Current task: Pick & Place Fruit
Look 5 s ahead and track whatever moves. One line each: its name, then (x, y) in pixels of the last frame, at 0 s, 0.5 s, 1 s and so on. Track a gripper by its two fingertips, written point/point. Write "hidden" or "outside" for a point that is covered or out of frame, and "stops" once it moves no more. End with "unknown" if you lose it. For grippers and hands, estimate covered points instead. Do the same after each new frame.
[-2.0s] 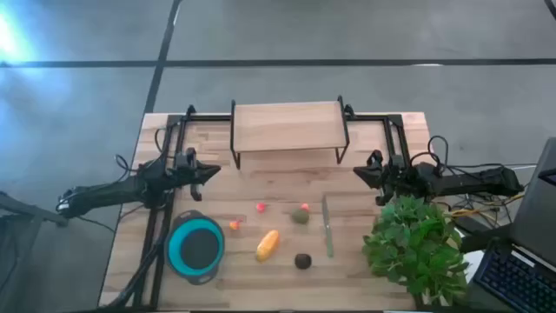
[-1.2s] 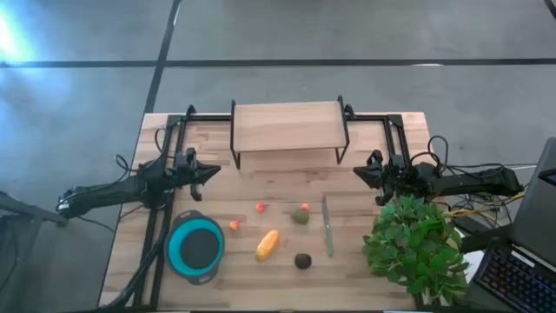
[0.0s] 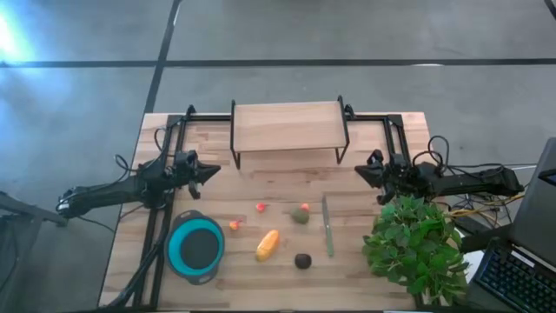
robot's left gripper: (223, 170)/(223, 170) (221, 166)/(221, 167) (218, 161)/(218, 161) (217, 170)/(217, 170) (207, 170)/(207, 170) (201, 185)/(201, 185) (208, 198)/(207, 203) (207, 212)/(205, 221) (209, 212)/(206, 222) (209, 213)/(206, 223) (207, 216)/(205, 222)
robot's right gripper: (354, 168)/(354, 168) (366, 161)/(366, 161) (360, 155)/(360, 155) (335, 162)/(335, 162) (318, 180)/(318, 180) (315, 182)/(315, 182) (321, 177)/(321, 177) stops

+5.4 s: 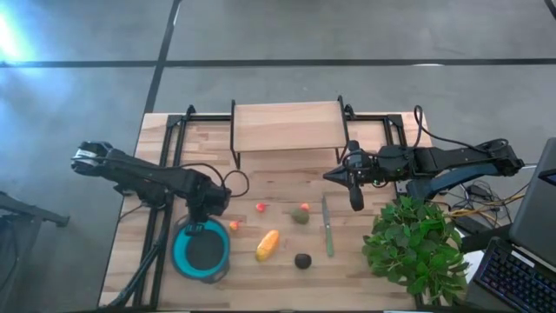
blue and gray colander: (201, 249) (216, 241) (232, 234) (257, 176) (265, 132) (264, 126) (262, 120) stops
robot's left gripper: (203, 220)/(203, 222) (200, 223)/(200, 225) (216, 210)/(216, 211) (230, 166)/(231, 167) (237, 133)/(238, 133) (232, 122)/(233, 121) (235, 124)/(237, 123) (231, 124)/(233, 123) (234, 124)/(235, 124) stops

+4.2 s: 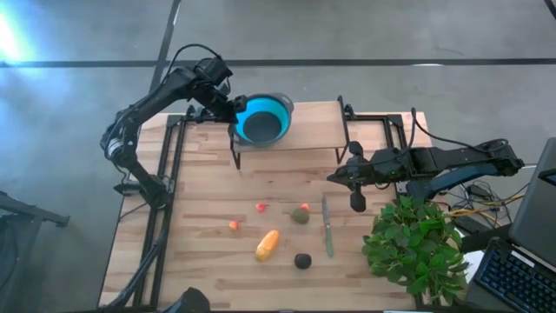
robot's left gripper: (235, 123)/(237, 122) (234, 123)/(238, 122) (230, 122)/(238, 120) (229, 115)/(236, 113) (229, 97)/(235, 96) (230, 108)/(235, 110) (240, 137)/(245, 141) (243, 174)/(248, 181) (241, 198)/(245, 207) (237, 210)/(239, 219) (235, 210)/(237, 219)
robot's right gripper: (327, 179)/(327, 179) (327, 179)/(327, 179) (327, 179)/(327, 179) (327, 179)/(327, 179) (327, 179)/(327, 179) (327, 179)/(327, 179) (327, 180)/(327, 180) (327, 191)/(327, 191) (316, 202)/(316, 202) (306, 210)/(306, 210) (303, 227)/(303, 218)

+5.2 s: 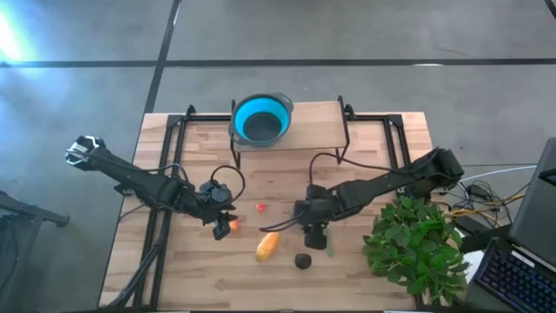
greenish brown kiwi: hidden hidden hidden hidden hidden hidden (298, 191) (290, 195) (280, 200) (269, 204) (266, 203)
robot's left gripper: (235, 209)/(238, 217) (236, 208)/(238, 216) (236, 208)/(238, 216) (236, 208)/(238, 216) (235, 208)/(237, 216) (235, 208)/(238, 216) (234, 200)/(240, 214) (254, 198)/(258, 215) (264, 195)/(265, 213) stops
robot's right gripper: (302, 229)/(303, 216) (299, 228)/(302, 208) (299, 226)/(303, 208) (300, 223)/(304, 210) (300, 220)/(303, 211) (299, 212)/(302, 202) (300, 199)/(304, 189) (290, 203)/(292, 192) (282, 212)/(284, 200) (272, 216)/(273, 204) (265, 215)/(267, 203)

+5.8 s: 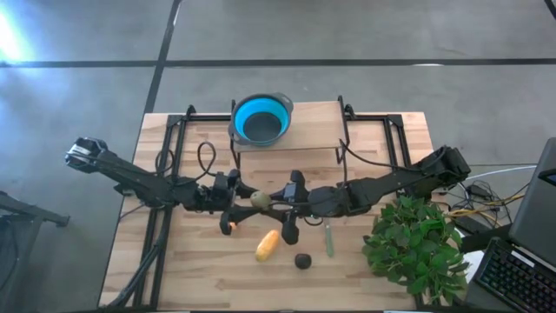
greenish brown kiwi: (261, 200) (261, 199) (261, 200) (260, 199) (259, 189) (255, 155) (247, 121) (242, 108) (249, 116) (254, 122) (257, 123)
robot's left gripper: (264, 195)/(263, 209) (264, 195)/(262, 208) (264, 195)/(262, 208) (264, 196)/(262, 208) (262, 184)/(263, 197) (256, 147)/(260, 159) (243, 112)/(251, 121) (239, 103)/(247, 111) (248, 111)/(256, 118) (251, 119)/(259, 126) (251, 119)/(260, 128)
robot's right gripper: (263, 208)/(265, 197) (262, 207)/(265, 196) (262, 209)/(265, 197) (262, 213)/(266, 194) (275, 209)/(280, 185) (287, 202)/(291, 182) (290, 186)/(294, 171) stops

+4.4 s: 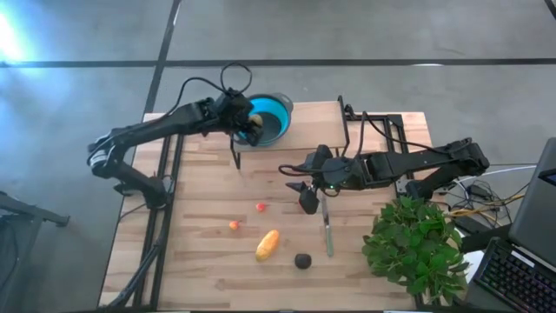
greenish brown kiwi: (254, 122) (255, 123) (262, 127) (268, 130) stops
robot's left gripper: (251, 119)/(259, 126) (251, 119)/(260, 128) (251, 117)/(260, 128) (248, 106)/(258, 118) (236, 122)/(245, 135) (233, 147)/(239, 161) (233, 157)/(238, 171) stops
robot's right gripper: (288, 184)/(293, 171) (288, 184)/(293, 171) (287, 185)/(293, 170) (296, 188)/(302, 175) (299, 200)/(304, 188) (309, 210)/(314, 196) (306, 214)/(309, 198) (301, 208)/(305, 195) (299, 211)/(302, 199) (299, 211)/(301, 202) (301, 208)/(303, 204)

